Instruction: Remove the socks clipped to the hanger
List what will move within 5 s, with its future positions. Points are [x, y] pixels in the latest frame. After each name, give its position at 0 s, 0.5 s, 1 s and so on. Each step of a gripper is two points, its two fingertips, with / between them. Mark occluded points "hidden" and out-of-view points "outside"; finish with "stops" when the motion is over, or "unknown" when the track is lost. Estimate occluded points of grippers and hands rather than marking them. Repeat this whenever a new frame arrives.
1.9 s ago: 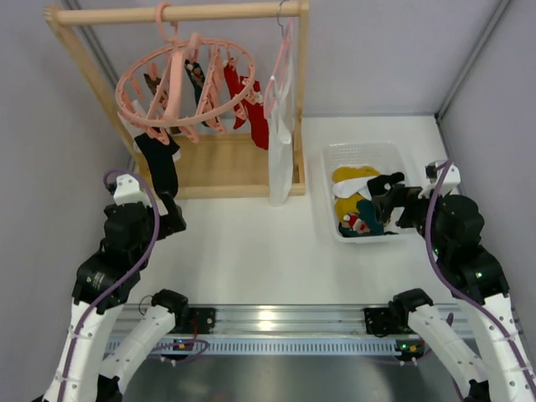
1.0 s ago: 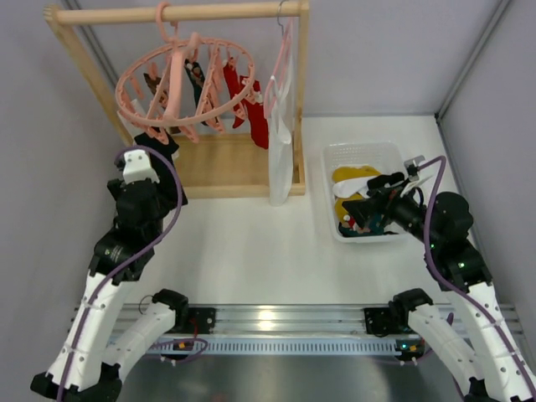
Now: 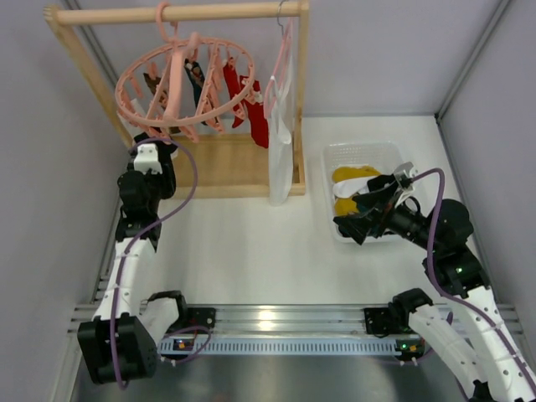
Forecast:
black sock: [158, 159] [161, 148] [190, 155] [230, 155] [241, 158] [240, 162] [240, 162] [239, 163] [238, 162] [239, 165] [251, 185]
white sock: [133, 123] [132, 123] [155, 148] [189, 164] [194, 165] [182, 162] [179, 162] [195, 165] [186, 166] stops
brown striped sock: [160, 100] [157, 99] [160, 110] [154, 143] [160, 164] [163, 165] [158, 162] stops
dark green sock: [198, 90] [196, 90] [189, 93] [140, 103] [136, 110] [160, 105] [160, 117] [133, 126] [153, 114] [152, 109] [148, 110]
red Christmas sock: [256, 115] [255, 115] [255, 101] [208, 76] [197, 87] [224, 57] [215, 72] [196, 80] [217, 67] [213, 67] [208, 77]
red sock with white pompom: [234, 92] [232, 92] [227, 86] [173, 90] [161, 100] [187, 79] [183, 88] [158, 92] [179, 82] [179, 88] [175, 97]
robot's left gripper: [151, 174]/[168, 174] [176, 169]/[176, 169] [211, 183]/[211, 183] [246, 182]/[246, 182] [253, 183]/[253, 183] [255, 185]/[255, 185] [255, 186]/[255, 186] [257, 186]/[257, 186] [256, 188]/[256, 188] [256, 188]/[256, 188] [256, 193]/[256, 193]
robot's right gripper: [334, 216]/[352, 197] [332, 216]/[350, 197] [331, 200]/[351, 184] [310, 147]/[336, 132] [230, 137]/[250, 122] [227, 138]/[244, 124] [208, 155]/[230, 137] [213, 142]/[233, 125] [212, 131]/[231, 115] [208, 131]/[221, 120] [210, 127]/[216, 121]

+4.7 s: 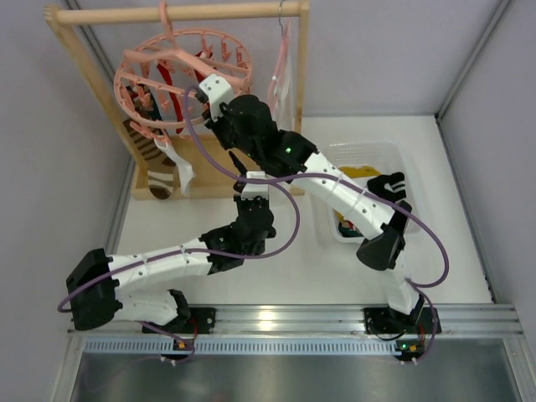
black sock: [240, 168] [260, 202] [284, 230] [329, 227] [358, 210] [359, 204] stops
white sock: [178, 164] [187, 164] [189, 164] [189, 164] [197, 163] [195, 163] [200, 164] [196, 162] [195, 162] [194, 164] [200, 169]
brown striped sock: [154, 161] [162, 162] [164, 163] [160, 162] [163, 162] [161, 162] [163, 161] [161, 159] [165, 161] [165, 162] [169, 166]
dark green sock: [145, 108] [152, 112] [154, 115] [153, 114] [156, 116] [153, 117] [153, 117] [149, 117] stops
red Christmas sock: [204, 71] [213, 82] [217, 88] [212, 85] [209, 84] [204, 85] [206, 86] [204, 86] [207, 86] stops
robot's left gripper: [256, 189]/[256, 189] [261, 201]/[261, 201] [280, 226]/[280, 226] [328, 220]/[328, 220] [351, 182]/[377, 196] [284, 211]/[312, 222] [187, 215]/[220, 209] [136, 201]/[170, 185] [122, 204]/[155, 184] [129, 178]/[161, 157] [168, 154]/[204, 141]
robot's right gripper: [212, 126]/[216, 122] [208, 142]/[223, 128] [248, 171]/[273, 140] [336, 190]/[369, 169] [376, 186]/[413, 173] [364, 184]/[402, 174] [280, 199]/[307, 178] [208, 189]/[230, 172] [190, 186]/[200, 176] [194, 182]/[195, 181] [201, 191]/[202, 191]

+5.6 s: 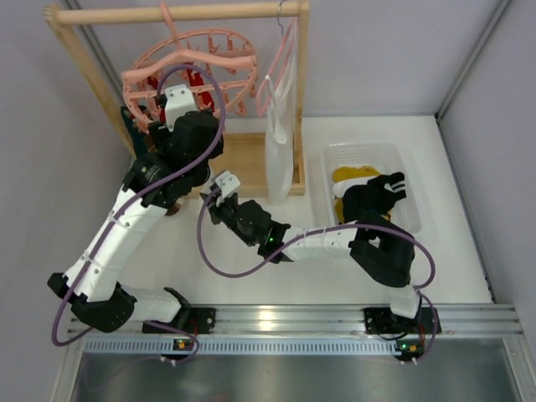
white sock: [204, 176] [204, 177] [204, 183] [224, 222] hidden hidden [343, 178] [347, 169] stops
brown striped sock: [165, 173] [167, 168] hidden [169, 167] [174, 171] [175, 170] [172, 164] [166, 161] [166, 158] [169, 162] [173, 167]
dark green sock: [136, 129] [147, 118] [151, 117] [138, 122] [135, 124] [138, 124] [146, 120] [152, 122] [161, 120] [146, 124] [139, 127]
red Christmas sock: [199, 88] [205, 86] [213, 84] [195, 86] [189, 90] [191, 91] [199, 89] [209, 87] [214, 84] [198, 87] [191, 89]
red sock with white pompom: [158, 99] [165, 95] [163, 95] [161, 94] [157, 100] [160, 102] [166, 101] [169, 97] [175, 94] [164, 98] [159, 99]
robot's left gripper: [173, 144]/[204, 136] [175, 141]/[200, 134] [176, 138]/[187, 135] [182, 137]/[189, 135] [164, 150]/[202, 141] [148, 190]/[185, 182] [135, 198]/[171, 186] [160, 197]/[192, 190] [161, 186]/[190, 184] [145, 182]/[174, 180] [165, 173]/[182, 173]
robot's right gripper: [200, 194]/[201, 193] [198, 197]/[199, 196] [199, 196]/[199, 196] [222, 214]/[222, 213] [291, 191]/[292, 191] [351, 150]/[363, 150] [313, 160]/[342, 155] [306, 191]/[329, 180] [306, 202]/[326, 183] [301, 207]/[317, 186] [300, 211]/[314, 189]

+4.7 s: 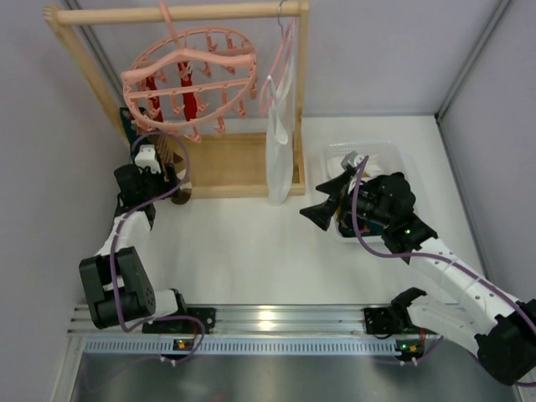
brown striped sock: [171, 165] [176, 169] [184, 170] [196, 163] [203, 159] hidden [206, 165] [210, 165] [214, 163] [216, 165] [226, 179]
dark green sock: [134, 127] [143, 126] [149, 135] [156, 160] [161, 164] [167, 159] [162, 161] [171, 157] [167, 164] [180, 164] [176, 163]
red Christmas sock: [188, 90] [195, 88] [199, 90] [168, 96] [161, 104] [168, 101] [162, 97] [166, 97] [157, 102] stops
red sock with white pompom: [155, 100] [163, 98] [159, 105] [153, 117] [139, 135] [146, 120] [150, 125] [151, 118] [144, 135] [150, 142] [147, 140]
robot's left gripper: [156, 181]/[179, 181] [178, 172]/[180, 172] [187, 171]/[187, 171] [196, 175]/[196, 175] [197, 176]/[197, 176] [201, 177]/[201, 177] [209, 178]/[209, 178] [221, 173]/[221, 173] [230, 171]/[230, 171] [231, 171]/[231, 171] [230, 183]/[230, 183]
robot's right gripper: [301, 209]/[316, 187] [299, 211]/[313, 190] [299, 212]/[312, 192] [294, 204]/[308, 186] [234, 163]/[259, 142] [191, 143]/[213, 126] [192, 139]/[211, 122] [196, 146]/[213, 130] [195, 143]/[213, 127] [202, 130]/[208, 124] [201, 133]/[207, 128]

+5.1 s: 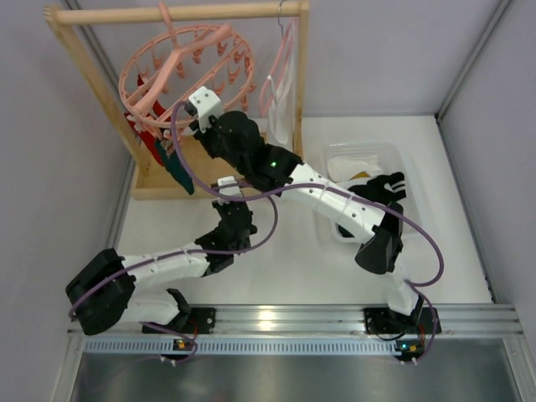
brown striped sock: [229, 183] [232, 205] [269, 222] [332, 206] [374, 171] [381, 164] stops
dark green sock: [174, 163] [180, 166] [176, 165] [171, 166] [167, 164] [166, 163] [163, 162] [159, 159] [157, 154] [152, 151] [152, 149]
red Christmas sock: [153, 102] [148, 106] [149, 105] [153, 103] [157, 103] [163, 102] [164, 102] [165, 101] [170, 99] stops
red sock with white pompom: [147, 139] [152, 147] [148, 144] [144, 140] [147, 137] [153, 130] [147, 128] [150, 123] [148, 115] stops
robot's left gripper: [233, 190]/[233, 190] [232, 202]/[232, 202] [265, 219]/[265, 219] [341, 207]/[341, 207] [374, 144]/[376, 145] [337, 160]/[361, 172] [279, 181]/[312, 188] [190, 209]/[221, 202] [159, 213]/[186, 198] [154, 184]/[182, 178] [170, 178]/[170, 178]
robot's right gripper: [199, 132]/[205, 127] [203, 150]/[227, 128] [278, 186]/[308, 161] [388, 186]/[424, 184] [421, 183]/[458, 186] [407, 185]/[446, 187] [369, 187]/[407, 185] [322, 198]/[354, 185] [302, 199]/[329, 184] [306, 199]/[329, 183] [304, 203]/[325, 185]

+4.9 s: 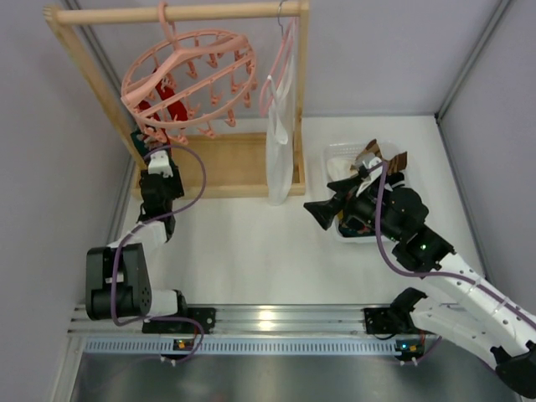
pink round clip hanger: [188, 79] [185, 80] [198, 75] [183, 79] [187, 75] [181, 77] [186, 75] [185, 75] [182, 76] [189, 73] [185, 77]
dark green sock: [149, 151] [159, 145] [206, 157] [221, 164] [238, 169] [250, 175] hidden hidden hidden [274, 212] [318, 249]
red Christmas sock: [172, 100] [170, 100] [172, 104] [131, 131] [163, 153] [144, 156] [152, 140] [156, 144] [156, 153] [147, 144] [134, 146]
red sock with white pompom: [149, 114] [146, 113] [164, 140] [156, 166] [205, 160] [187, 171] [191, 162] [196, 159] [197, 161] [182, 164] [178, 168]
robot's left gripper: [160, 181]/[175, 179] [184, 176]/[184, 176] [229, 184]/[229, 184] [241, 187]/[241, 187] [245, 191]/[245, 191] [257, 195]/[257, 195] [260, 197]/[260, 197] [263, 197]/[263, 197] [263, 198]/[263, 198] [268, 211]/[268, 211] [309, 246]/[309, 246]
robot's right gripper: [306, 202]/[328, 184] [300, 204]/[321, 187] [287, 194]/[306, 171] [231, 175]/[257, 153] [207, 148]/[233, 131] [213, 133]/[236, 119] [215, 135]/[235, 120] [220, 120]/[237, 109] [224, 115]/[229, 112] [210, 138]/[236, 120] [277, 164]/[311, 138]

